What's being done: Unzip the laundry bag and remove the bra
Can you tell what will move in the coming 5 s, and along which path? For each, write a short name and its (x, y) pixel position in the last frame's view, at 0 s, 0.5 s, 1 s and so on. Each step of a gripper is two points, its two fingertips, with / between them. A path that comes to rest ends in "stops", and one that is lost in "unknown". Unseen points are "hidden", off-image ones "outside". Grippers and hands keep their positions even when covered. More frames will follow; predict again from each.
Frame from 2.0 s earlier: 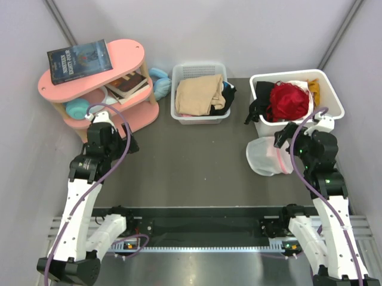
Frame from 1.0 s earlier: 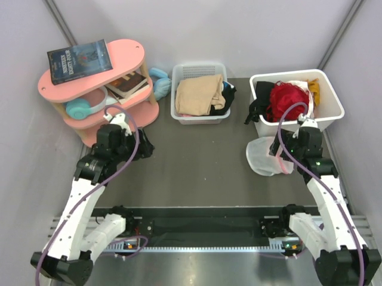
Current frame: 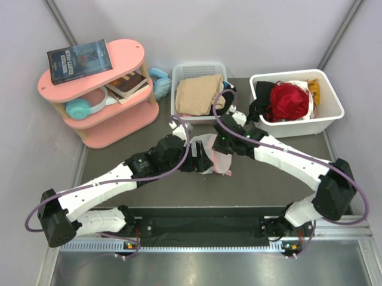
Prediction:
white mesh laundry bag with pink zipper: (210, 154) (194, 153) (189, 153) (189, 150) (190, 147) (186, 143) (190, 147) (192, 148) stops
robot's left gripper: (196, 163)/(212, 164) (190, 166)/(206, 166) (189, 165)/(201, 166) (193, 162)/(193, 162) (198, 153)/(198, 153) (193, 144)/(193, 144) (198, 146)/(198, 146) (199, 146)/(199, 146) (199, 146)/(199, 146) (195, 144)/(195, 144) (194, 142)/(194, 142)
robot's right gripper: (215, 147)/(215, 147) (196, 144)/(196, 144) (195, 144)/(195, 144) (195, 142)/(196, 143) (220, 124)/(234, 133) (207, 159)/(217, 157) (200, 164)/(208, 162) (201, 164)/(209, 162) (204, 162)/(208, 162) (208, 159)/(208, 159) (212, 160)/(212, 160)

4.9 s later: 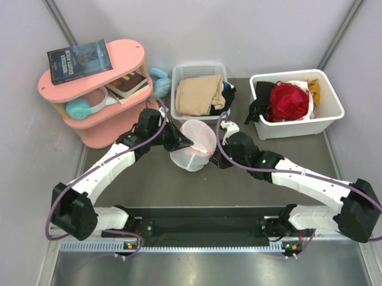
white mesh laundry bag with pink zipper: (193, 145) (192, 152) (189, 156) (187, 158) (188, 159) (188, 159) (188, 155) (185, 154) (186, 159) (187, 158) (192, 154)
robot's left gripper: (192, 143)/(192, 143) (184, 141)/(195, 134) (169, 164)/(180, 156) (164, 173)/(174, 164) (176, 162)/(176, 161) (176, 159)/(176, 159) (183, 149)/(186, 147) (163, 161)/(176, 153) (163, 168)/(172, 160) (172, 159)/(172, 159) (177, 151)/(177, 151)
robot's right gripper: (210, 159)/(210, 159) (212, 164)/(212, 164) (188, 175)/(188, 175) (180, 181)/(180, 181) (178, 181)/(178, 181) (189, 179)/(189, 179) (197, 177)/(197, 177) (181, 170)/(181, 170) (172, 176)/(172, 176) (178, 178)/(178, 178) (203, 172)/(203, 172)

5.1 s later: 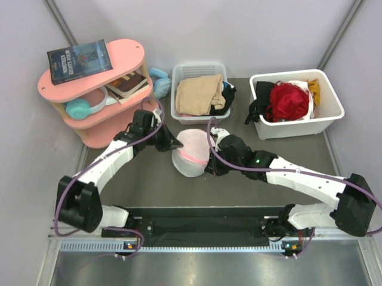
white mesh laundry bag with pink zipper: (193, 153) (192, 154) (184, 159) (185, 161) (186, 160) (191, 158) (188, 158) (185, 162) stops
robot's left gripper: (181, 145)/(181, 145) (168, 150)/(180, 144) (161, 170)/(172, 160) (170, 162)/(170, 162) (171, 160)/(171, 160) (177, 149)/(177, 149) (164, 147)/(178, 140) (158, 170)/(170, 160) (169, 165)/(170, 164) (170, 164)/(170, 164) (168, 159)/(168, 159)
robot's right gripper: (205, 170)/(205, 170) (197, 177)/(197, 177) (173, 181)/(173, 181) (173, 181)/(173, 181) (180, 182)/(180, 182) (192, 179)/(192, 179) (181, 178)/(181, 178) (169, 184)/(169, 184) (168, 184)/(168, 184) (177, 186)/(177, 186) (194, 183)/(194, 183)

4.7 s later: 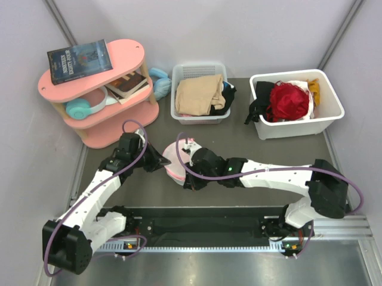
robot's left gripper: (169, 162)/(169, 162) (171, 154)/(171, 154) (161, 158)/(171, 151) (168, 164)/(168, 164) (168, 162)/(168, 162) (168, 161)/(168, 161) (169, 162)/(169, 162) (171, 165)/(171, 165) (176, 168)/(176, 168) (164, 162)/(178, 161) (143, 155)/(160, 147)
robot's right gripper: (184, 186)/(184, 186) (194, 182)/(194, 182) (186, 181)/(186, 181) (179, 181)/(179, 181) (199, 176)/(199, 176) (209, 165)/(209, 165) (208, 157)/(208, 157) (206, 154)/(206, 154) (205, 154)/(205, 154) (207, 152)/(212, 150) (207, 146)/(220, 140)

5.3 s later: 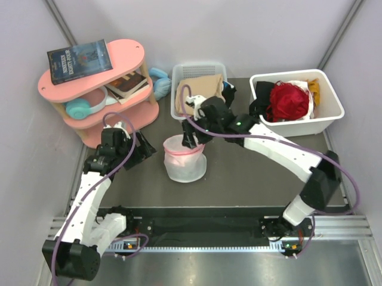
white mesh laundry bag with pink zipper: (185, 159) (185, 163) (184, 166) (182, 167) (182, 167) (182, 167) (182, 168) (188, 172) stops
robot's left gripper: (141, 160)/(156, 151) (148, 167)/(161, 157) (157, 172)/(166, 163) (162, 170)/(166, 166) (165, 171)/(165, 171) (167, 171)/(167, 171) (169, 175)/(169, 175) (167, 179)/(171, 175) (167, 176)/(172, 171) (169, 172)/(172, 168) (169, 171)/(173, 168)
robot's right gripper: (183, 144)/(195, 137) (174, 163)/(185, 155) (178, 174)/(188, 166) (182, 170)/(182, 170) (182, 170)/(182, 170) (173, 182)/(181, 176) (173, 182)/(182, 175) (178, 175)/(178, 175) stops

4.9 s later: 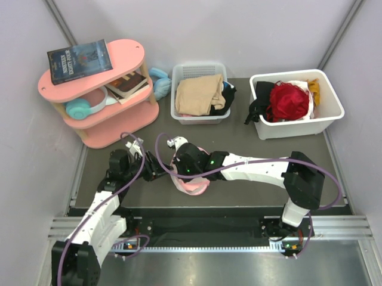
white mesh laundry bag with pink zipper: (190, 171) (190, 171) (191, 168) (192, 166) (191, 166) (190, 166) (188, 165) (191, 163) (198, 165) stops
pink bra: (190, 173) (190, 173) (191, 166) (197, 157) (200, 153) (190, 156) (183, 157) (180, 157) stops
robot's right gripper: (179, 175)/(179, 175) (179, 175)/(179, 175) (183, 169)/(183, 169) (207, 154)/(208, 154) (214, 156)/(214, 156) (198, 167)/(199, 166) (196, 169)/(196, 169) (213, 153)/(213, 153) (231, 162)/(235, 162) (222, 153)/(240, 152) (174, 173)/(189, 161)

